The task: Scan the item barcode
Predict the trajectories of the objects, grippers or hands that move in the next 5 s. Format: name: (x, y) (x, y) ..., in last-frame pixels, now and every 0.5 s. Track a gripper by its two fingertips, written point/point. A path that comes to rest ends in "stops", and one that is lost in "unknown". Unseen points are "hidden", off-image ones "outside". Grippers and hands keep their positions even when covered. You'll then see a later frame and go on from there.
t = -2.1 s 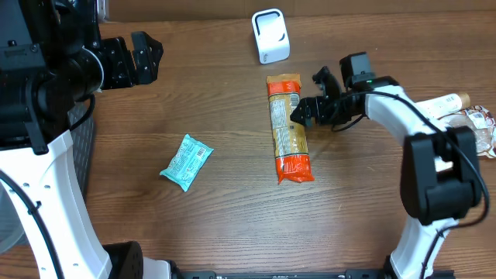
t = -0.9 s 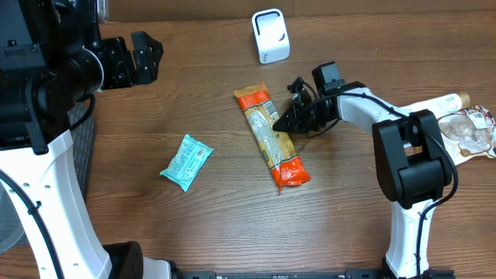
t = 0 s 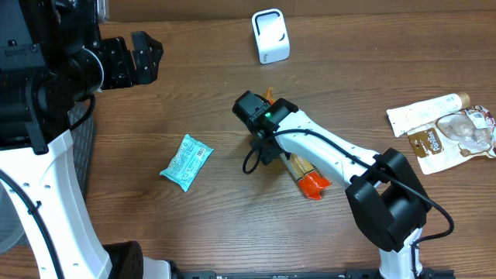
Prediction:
orange spaghetti pack: (291, 145) (291, 145) (294, 139) (298, 134) (288, 139) (292, 139) (293, 137) (294, 136) (289, 138) (283, 130) (286, 103)
robot's right gripper: (275, 153)/(298, 135) (285, 147)/(316, 131) (286, 158)/(300, 148) (297, 143)/(301, 141) (293, 144)/(302, 136) (288, 146)/(307, 133) (291, 148)/(306, 141) (291, 154)/(311, 142) (297, 155)/(299, 153) (289, 147)/(291, 146) (291, 131)/(292, 129)

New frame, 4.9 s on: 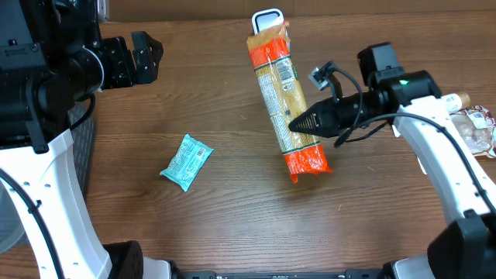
orange spaghetti pack: (287, 103) (285, 102) (297, 61) (305, 27) (300, 26) (301, 24) (301, 27) (340, 38) (431, 72) (460, 113) (441, 127)
robot's right gripper: (292, 130)/(293, 129) (291, 129)/(293, 128) (322, 47)/(326, 46) (305, 37)/(308, 35) (313, 40)/(314, 37) (319, 34)/(320, 32) (317, 35)/(318, 32) (324, 53)/(327, 50) (444, 84)/(447, 86) (451, 122)/(453, 124) (438, 126)/(446, 139)

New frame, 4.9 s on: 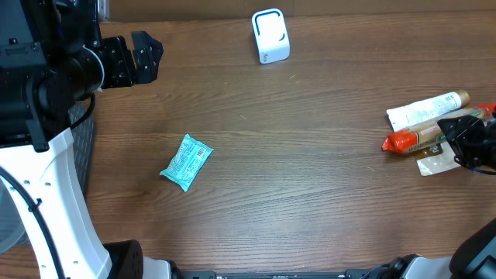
teal wipes packet: (187, 162) (187, 162) (187, 162) (187, 162) (187, 162) (199, 162) (237, 147) (237, 147) (237, 149) (239, 151) (242, 152)
robot's right gripper: (437, 125)/(446, 137) (397, 99)/(423, 115) (254, 120)/(281, 109) (193, 147)/(220, 123) (192, 174)/(213, 147) (218, 169)/(241, 142) (256, 147)/(285, 127) (225, 137)/(226, 136) (240, 158)/(240, 158) (255, 166)/(264, 163) (256, 157)/(275, 148)

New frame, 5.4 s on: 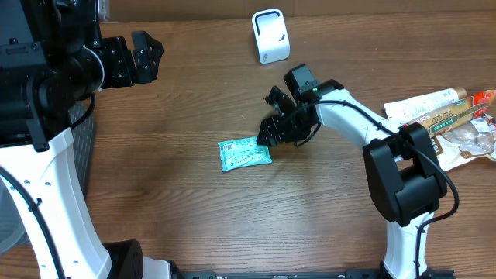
teal wipes packet: (245, 153) (238, 155) (233, 157) (251, 140) (281, 112) (295, 108) hidden hidden (284, 15) (284, 18) hidden
robot's right gripper: (260, 146)/(278, 141) (249, 154)/(264, 152) (247, 159)/(247, 159) (259, 147)/(259, 147) (300, 117)/(300, 117) (315, 114)/(315, 114) (312, 50)/(312, 50) (295, 12)/(295, 12) (292, 15)/(292, 15) (291, 16)/(291, 16) (291, 29)/(291, 29)

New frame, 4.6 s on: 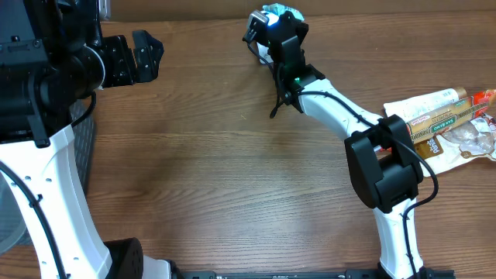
teal wipes packet: (283, 19) hidden hidden (466, 115) (456, 132) (450, 142) stops
robot's right gripper: (289, 16)/(289, 16) (293, 32)/(293, 32) (348, 42)/(348, 42) (471, 107)/(471, 107) (462, 136)/(471, 150) (448, 116)/(464, 138) (379, 104)/(419, 96) (376, 106)/(417, 97) (362, 102)/(410, 87) (370, 143)/(416, 136) (362, 160)/(404, 156)

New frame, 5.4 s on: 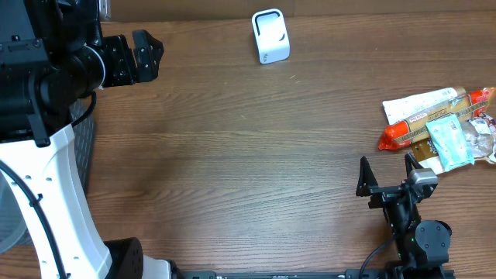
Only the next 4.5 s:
robot's left gripper: (107, 56)/(156, 47) (107, 56)/(156, 47) (107, 56)/(156, 47) (122, 59)/(171, 56) (150, 121)/(196, 133) (164, 157)/(205, 170) stops

